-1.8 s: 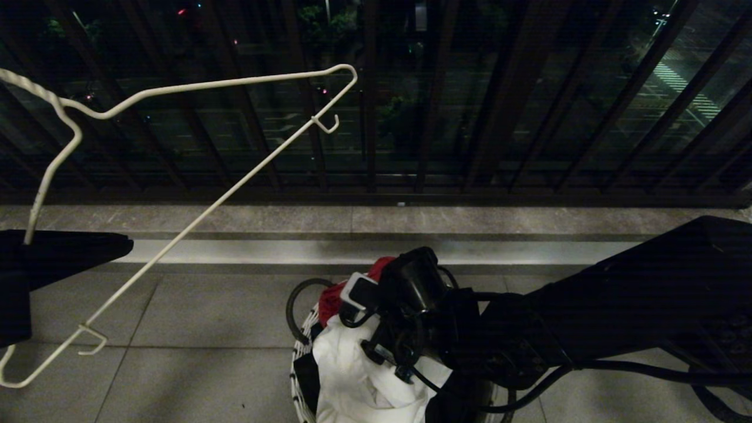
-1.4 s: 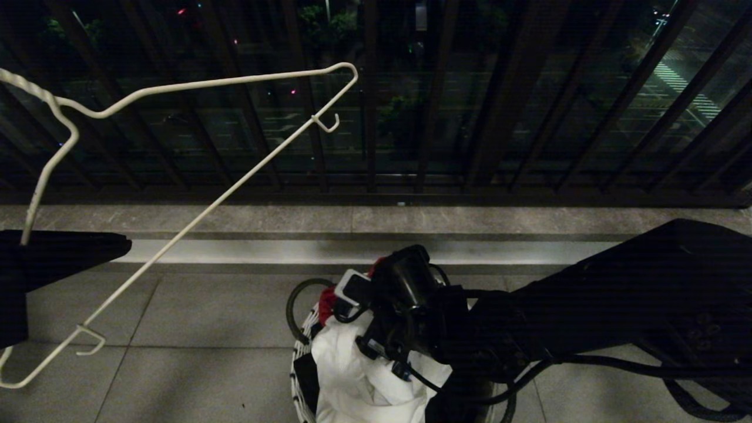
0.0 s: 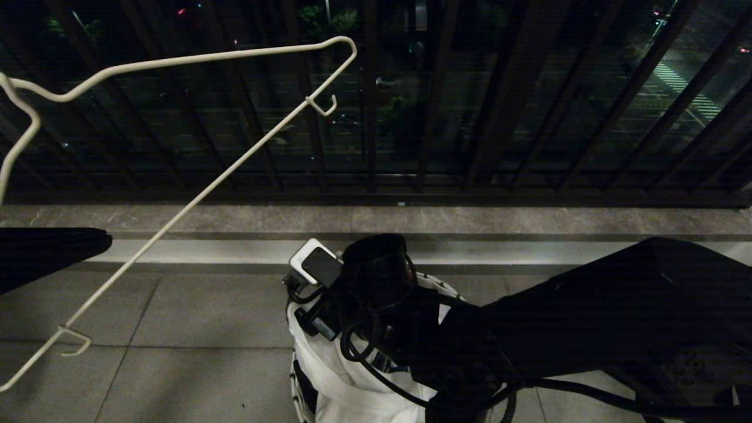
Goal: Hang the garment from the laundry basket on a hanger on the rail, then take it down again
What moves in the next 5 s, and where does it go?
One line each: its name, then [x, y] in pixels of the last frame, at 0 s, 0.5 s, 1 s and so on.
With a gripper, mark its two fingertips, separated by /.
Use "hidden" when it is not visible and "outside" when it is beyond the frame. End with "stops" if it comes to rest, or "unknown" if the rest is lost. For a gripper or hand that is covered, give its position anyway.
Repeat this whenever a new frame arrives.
white wire hanger: [132, 165] [118, 144] [104, 124] [90, 103] [76, 83] [61, 74] [50, 69] [55, 71] [80, 84] [116, 104] [126, 110]
white T-shirt with blue logo: [367, 367] [369, 350] [371, 333] [374, 314] [386, 249] [418, 200] [442, 182] [427, 219] [414, 266] [414, 302] [414, 309]
robot's left gripper: [104, 232]/[109, 236] [100, 229]/[104, 233] [86, 220]/[90, 224] [62, 192]/[67, 195] [45, 177]/[50, 180] [30, 170]/[35, 173] outside/[0, 153] [8, 155]/[13, 157] [68, 184]/[72, 186] [115, 194]/[118, 196] [124, 198]/[126, 200]
robot's right gripper: [291, 309]/[334, 259] [299, 290]/[324, 264] [320, 233]/[321, 233] [337, 185]/[339, 184] [383, 65]/[385, 65] outside outside [464, 47]/[466, 47] [442, 167]/[444, 167] [449, 217]/[450, 217] [455, 231]/[456, 230]

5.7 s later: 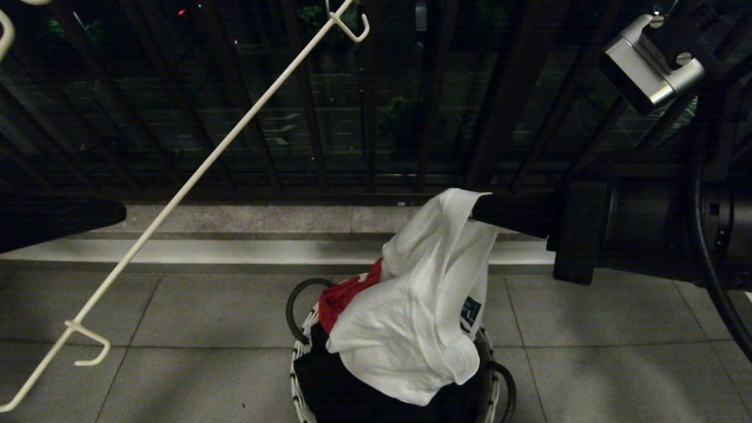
white wire hanger: [120, 110] [129, 117] [131, 119] [131, 118] [129, 118] [127, 119] [123, 117] [133, 133] [126, 129] [102, 127] [136, 170]
white T-shirt with blue logo: [416, 303] [415, 304] [416, 302] [417, 307] [421, 315] [434, 332] [434, 343] [430, 339] [422, 305] [416, 284] [406, 274]
robot's left gripper: [118, 204]/[121, 206] [128, 206]/[130, 208] [131, 206]/[134, 208] [131, 206]/[134, 208] [127, 206]/[130, 208] [127, 209]/[130, 211] [129, 211]/[131, 213] [131, 217]/[133, 220] [122, 217]/[125, 221] [86, 210]/[90, 214] [116, 241]/[120, 245]
robot's right gripper: [450, 212]/[451, 212] [448, 214]/[449, 214] [449, 213]/[450, 213] [446, 215]/[447, 215] [443, 211]/[444, 211] [442, 213]/[443, 213] [441, 213]/[442, 213] [439, 210]/[440, 209] [431, 152]/[433, 152] [433, 126]/[434, 126] [418, 105]/[419, 106]

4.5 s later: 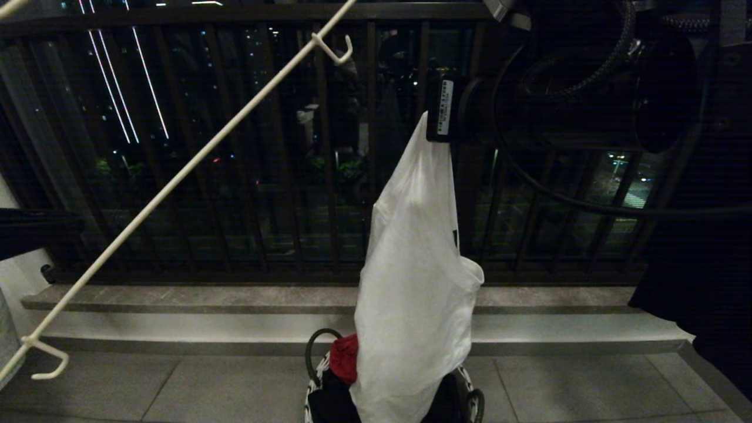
white wire hanger: [100, 127] [138, 173] [178, 199] [203, 208] [205, 201] [208, 202] [210, 212] [211, 213] [213, 214] [220, 218] [227, 224]
white T-shirt with blue logo: [416, 282] [405, 273] [403, 273] [401, 274] [400, 276] [399, 278] [400, 279] [400, 281] stops
robot's left gripper: [85, 215]/[89, 218] [120, 242]/[124, 245] [167, 261]/[171, 264] [191, 270]/[195, 273] [191, 267]/[195, 270] [196, 256]/[200, 259] [197, 266]/[201, 269] [193, 275]/[197, 277] [195, 273]/[199, 276] [209, 276]/[213, 279] [210, 273]/[215, 275]
robot's right gripper: [432, 125]/[434, 125] [417, 105]/[418, 106] [415, 106]/[416, 106] [409, 108]/[410, 108] [408, 111]/[409, 111] [406, 114]/[407, 114] [406, 115]/[407, 116] [404, 121]/[405, 121] [406, 122]/[407, 122] [399, 124]/[400, 124] [401, 127]/[402, 127]

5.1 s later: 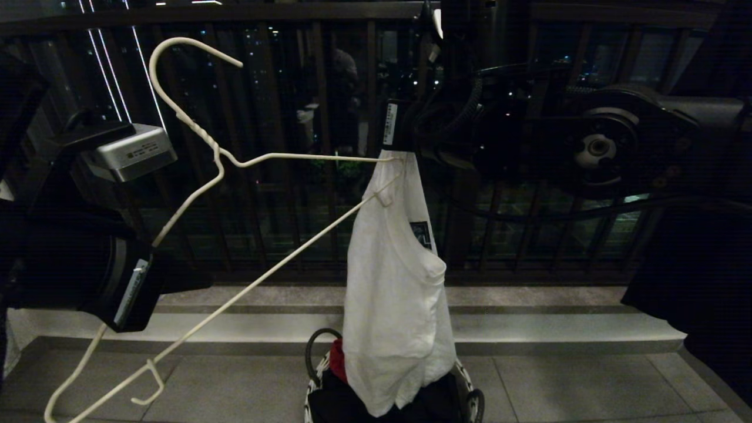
white wire hanger: [227, 224] [225, 227] [222, 227] [215, 225] [217, 222] [233, 218] [251, 218] [269, 209] [285, 213] [296, 212] [304, 207]
white T-shirt with blue logo: [397, 284] [400, 280] [404, 276] [406, 272] [410, 273] [411, 272] [415, 270] [416, 269] [416, 269] [414, 269] [409, 271]
robot's left gripper: [209, 272]/[214, 274] [202, 271]/[207, 273] [201, 272]/[206, 274] [193, 269]/[198, 271] [194, 268]/[199, 271] [220, 274]/[225, 277] [226, 272]/[231, 274] [258, 267]/[264, 269] [272, 272]/[278, 273] [285, 268]/[291, 269] [284, 252]/[290, 253]
robot's right gripper: [402, 126]/[403, 127] [410, 121]/[411, 122] [420, 115]/[421, 115] [430, 112]/[431, 113] [430, 114]/[431, 114] [430, 113]/[432, 113] [444, 114]/[445, 114] [445, 114]/[446, 115] [443, 115]/[444, 116] [439, 117]/[440, 117] [430, 123]/[431, 124]

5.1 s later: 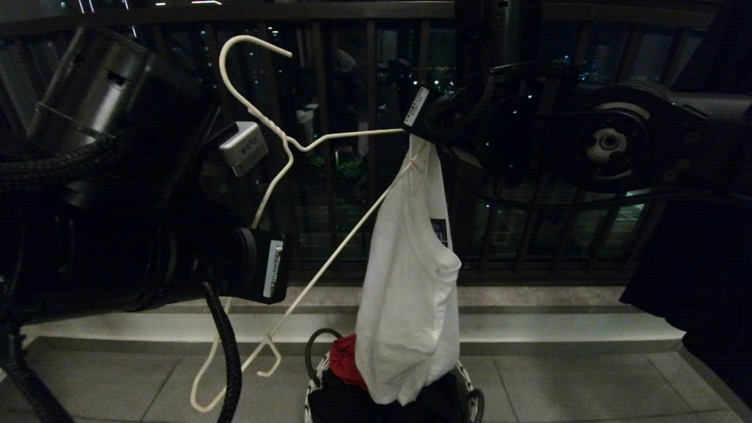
white wire hanger: [305, 207] [312, 216] [325, 205] [331, 197] [331, 186] [330, 182] [330, 173] [330, 163] stops
white T-shirt with blue logo: [408, 271] [404, 276] [399, 272] [396, 267] [397, 266] [385, 275] [382, 269] [380, 261] [378, 260] [375, 256] [373, 250]
robot's left gripper: [284, 254]/[290, 254] [281, 262]/[286, 263] [309, 250]/[314, 251] [321, 241]/[326, 241] [328, 229]/[333, 229] [328, 227]/[333, 228] [330, 217]/[335, 217] [332, 210]/[337, 210] [332, 209]/[337, 209] [330, 205]/[335, 205] [326, 205]/[331, 205]
robot's right gripper: [429, 124]/[430, 124] [414, 131]/[415, 132] [385, 131]/[386, 131] [376, 121]/[377, 121] [356, 130]/[358, 130] [332, 134]/[334, 134] [325, 144]/[326, 143] [322, 150]/[324, 149] [317, 155]/[321, 153] [299, 167]/[357, 145] [372, 149]/[420, 130]

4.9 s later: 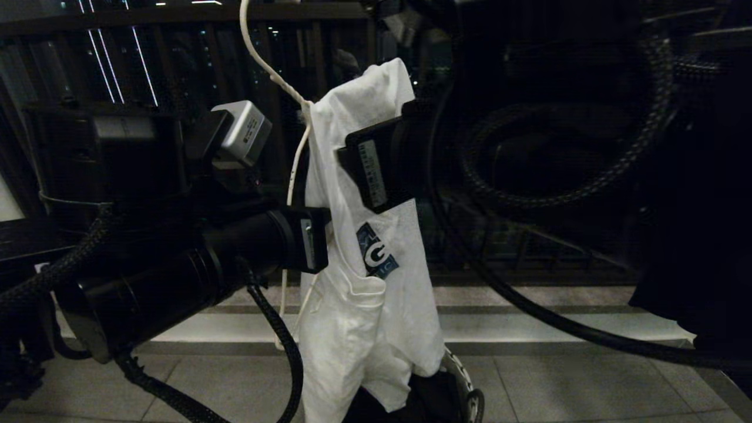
white wire hanger: [325, 156] [334, 168] [341, 190] [341, 205] [343, 215] [346, 225] [356, 251] [356, 262] [350, 265] [348, 272] [345, 266]
white T-shirt with blue logo: [371, 249] [379, 251] [387, 263] [393, 270] [400, 276] [404, 282] [412, 299] [413, 305] [412, 307] stops
robot's left gripper: [325, 205]/[331, 206] [342, 221]/[346, 221] [346, 243]/[351, 245] [344, 260]/[348, 262] [346, 277]/[350, 281] [347, 285]/[351, 289] [351, 322]/[354, 327] [348, 336]/[351, 342] [341, 339]/[344, 346] [335, 346]/[338, 353] [334, 337]/[337, 345]
robot's right gripper: [342, 158]/[404, 134] [455, 128]/[456, 127] [483, 142]/[485, 140] [479, 177]/[480, 175] [470, 178]/[470, 176] [473, 169]/[477, 151] [468, 199]/[483, 113] [440, 230]/[455, 120] [428, 250]/[441, 126] [416, 264]/[427, 138] [416, 242]/[423, 168]

